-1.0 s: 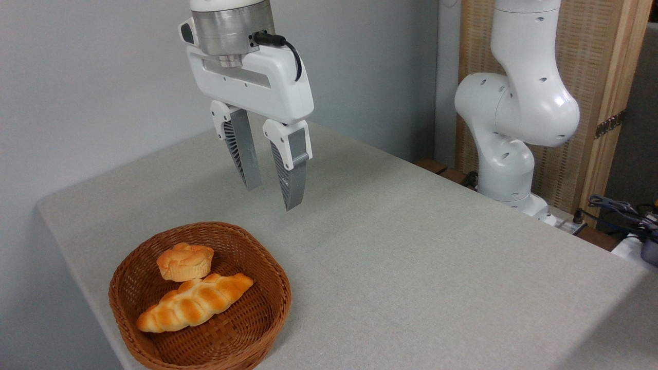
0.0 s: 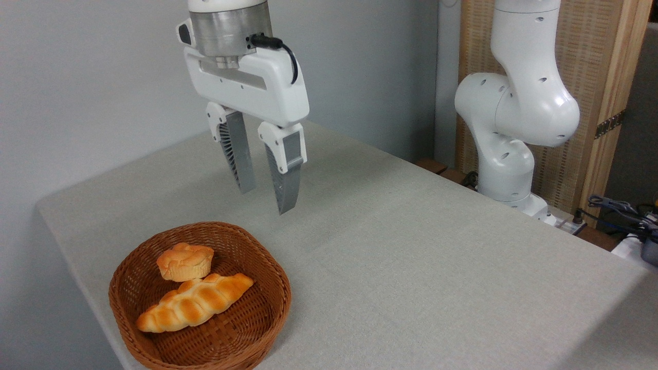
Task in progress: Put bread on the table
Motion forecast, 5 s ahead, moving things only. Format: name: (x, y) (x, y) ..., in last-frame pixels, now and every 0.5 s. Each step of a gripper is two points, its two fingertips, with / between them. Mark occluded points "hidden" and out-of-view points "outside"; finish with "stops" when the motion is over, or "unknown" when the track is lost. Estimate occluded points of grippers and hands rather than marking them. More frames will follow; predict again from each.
braided bread loaf: (194, 302) (194, 302) (194, 302) (194, 302) (194, 302) (193, 302) (192, 300) (234, 264) (275, 227) (303, 209) (309, 218)
robot gripper: (247, 191)/(286, 212) (214, 221)/(249, 250) (210, 247)/(235, 277) (209, 264)/(228, 294) (209, 282)/(221, 311) (208, 282)/(219, 309) (212, 290)/(216, 299) (250, 250)/(256, 258) (288, 209)/(296, 216) (309, 187)/(319, 195) (304, 190)/(318, 204)

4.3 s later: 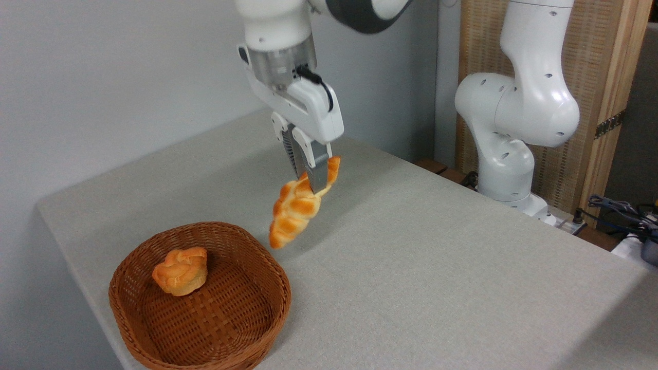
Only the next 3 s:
braided bread loaf: (300, 206) (307, 214) (313, 223) (320, 232) stops
robot gripper: (311, 185)/(320, 191) (306, 189)/(319, 200) (302, 193)/(318, 210) (297, 196)/(317, 219) (262, 177)/(289, 200) (235, 164)/(268, 186) (236, 172)/(272, 193)

